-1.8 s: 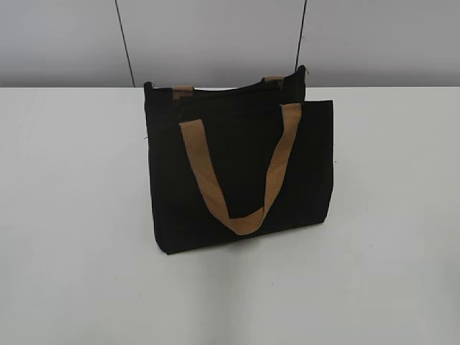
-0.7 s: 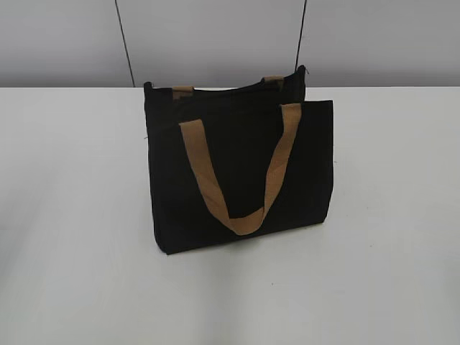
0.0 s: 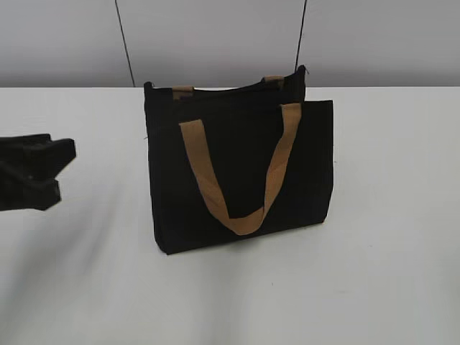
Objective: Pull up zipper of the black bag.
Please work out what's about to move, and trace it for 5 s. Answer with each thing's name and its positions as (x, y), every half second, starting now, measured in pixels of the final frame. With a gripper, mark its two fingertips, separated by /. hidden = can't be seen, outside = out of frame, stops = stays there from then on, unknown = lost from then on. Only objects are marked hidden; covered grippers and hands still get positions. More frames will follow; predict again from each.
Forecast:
metal zipper pull with ring: hidden hidden hidden hidden hidden hidden (125, 109) (126, 87) (143, 96) (153, 100) (153, 99)
robot's left gripper: (43, 139)/(63, 144) (121, 185)/(137, 196) (135, 187)/(158, 200) (146, 170)/(165, 180) (156, 171)/(172, 181) (162, 177)/(163, 178) (136, 148)/(137, 149) (120, 111)/(122, 112) (107, 83)/(109, 84) (104, 76)/(106, 77) (104, 72)/(106, 72)
robot's right gripper: outside outside outside outside outside outside outside outside outside outside (385, 232)/(403, 193)

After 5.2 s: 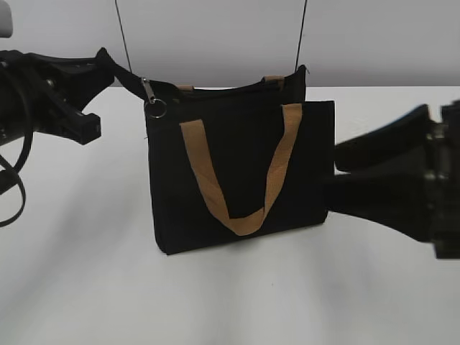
metal zipper pull with ring: (153, 98) (153, 98) (153, 98) (152, 99) (151, 100) (151, 98) (152, 95) (150, 99) (146, 103) (156, 91) (185, 90)
robot's left gripper: (105, 71)/(106, 72) (105, 72)/(107, 72) (105, 72)/(107, 72) (105, 72)/(107, 72) (105, 72)/(107, 72) (105, 72)/(107, 72) (105, 74)/(107, 74) (103, 106)/(104, 107) (100, 120)/(102, 121) (99, 127)/(100, 128) (95, 140)/(96, 141)
robot's right gripper: (317, 194)/(332, 161) (214, 127)/(227, 103) (181, 91)/(193, 76) (158, 111)/(170, 96) (161, 108)/(168, 98) (161, 113)/(168, 104) (165, 108)/(165, 108) (165, 106)/(165, 106) (159, 110)/(159, 110) (169, 88)/(169, 88) (194, 98)/(194, 98)

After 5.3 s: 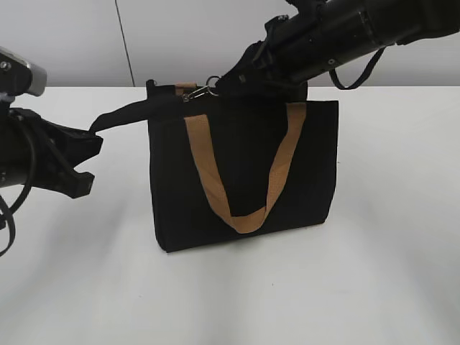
metal zipper pull with ring: (203, 89) (233, 87) (263, 84) (293, 82) (292, 86) (288, 90) (285, 94) stops
robot's left gripper: (94, 143)/(95, 144) (90, 153)/(91, 154) (89, 156)/(90, 157) (89, 157)/(90, 158) (76, 158)/(99, 165) (67, 163)/(96, 168) outside/(24, 176) outside outside stops
robot's right gripper: (226, 88)/(226, 88) (256, 81)/(256, 81) (307, 79)/(307, 79) (313, 85)/(313, 85) (297, 78)/(310, 77) (292, 100)/(308, 92) (329, 142)/(347, 126) (454, 195)/outside outside stops

